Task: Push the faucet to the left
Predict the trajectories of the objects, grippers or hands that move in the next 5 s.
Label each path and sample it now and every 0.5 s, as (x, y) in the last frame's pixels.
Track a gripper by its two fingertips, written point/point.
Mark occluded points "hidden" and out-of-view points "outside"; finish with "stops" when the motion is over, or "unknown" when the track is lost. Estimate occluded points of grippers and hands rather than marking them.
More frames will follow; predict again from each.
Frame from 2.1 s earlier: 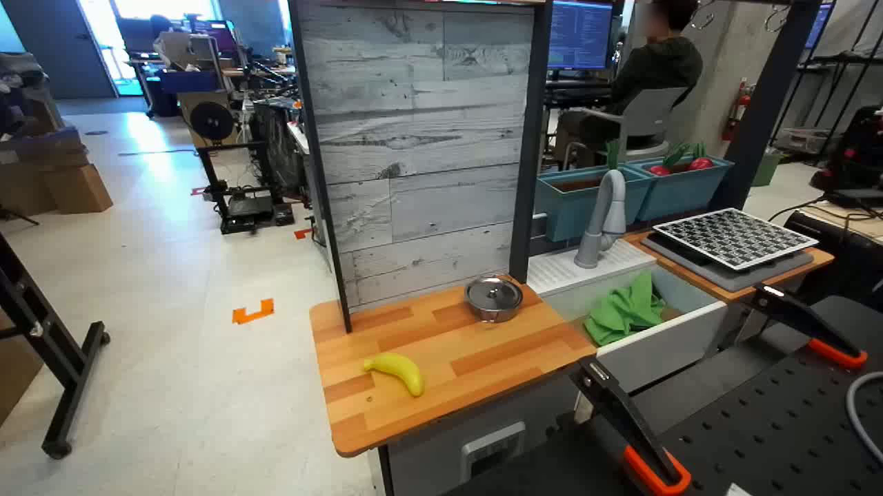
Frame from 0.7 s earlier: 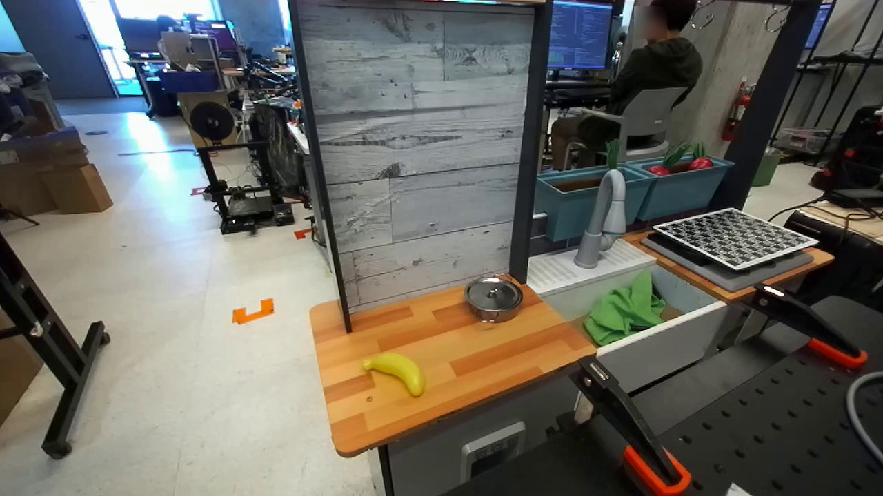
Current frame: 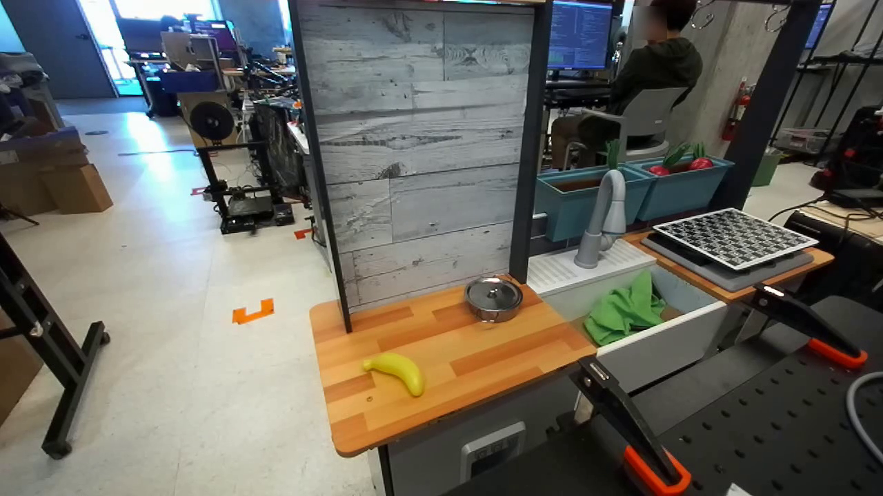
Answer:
gripper: outside outside outside (764, 60)/(697, 49) (710, 110)/(646, 105) (680, 151)/(623, 150) (669, 178)/(617, 179) (659, 187)/(611, 189) (627, 197)/(591, 198) (620, 201)/(608, 201) (615, 202)/(603, 201)

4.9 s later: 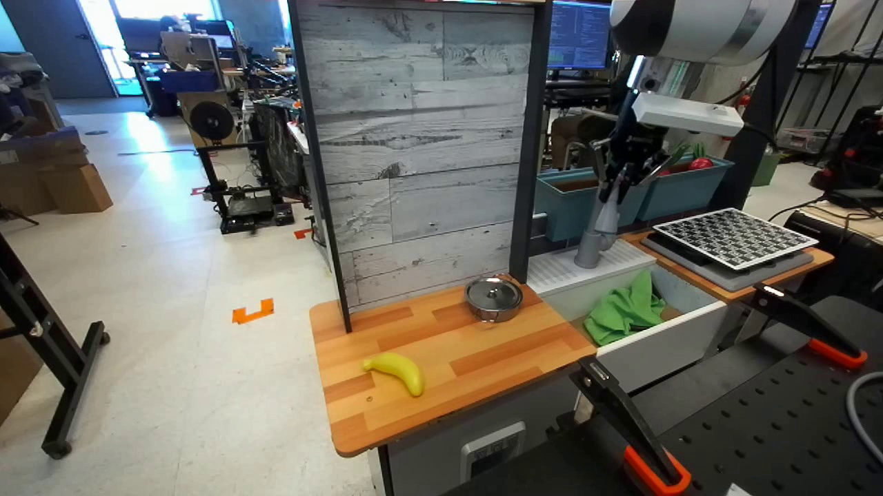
gripper: (616, 202)/(604, 201) (606, 200)/(594, 198) (602, 199)/(590, 197) (598, 199)/(581, 195) (596, 199)/(554, 189) (593, 198)/(547, 186) (587, 198)/(542, 183) (583, 196)/(539, 179) (581, 196)/(537, 177) (582, 197)/(539, 179) (591, 185)/(547, 167)

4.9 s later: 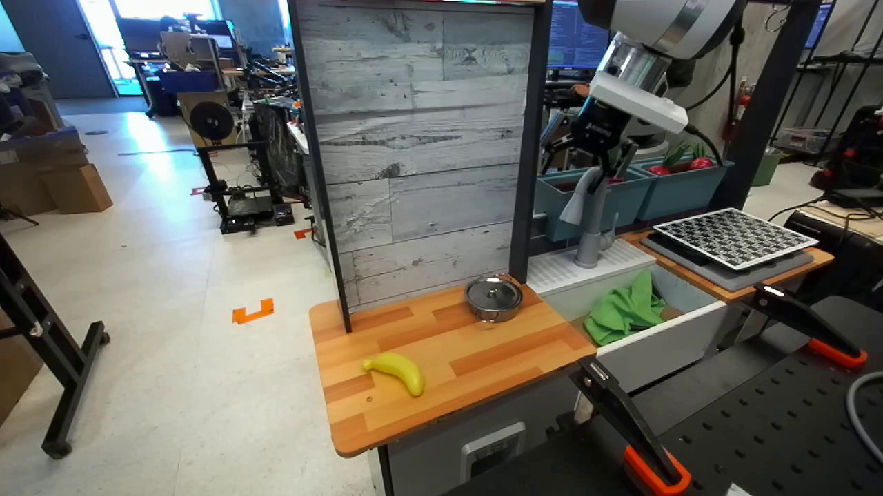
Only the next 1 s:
gripper: (589, 192)/(545, 175) (610, 167)/(564, 148) (651, 172)/(603, 156)

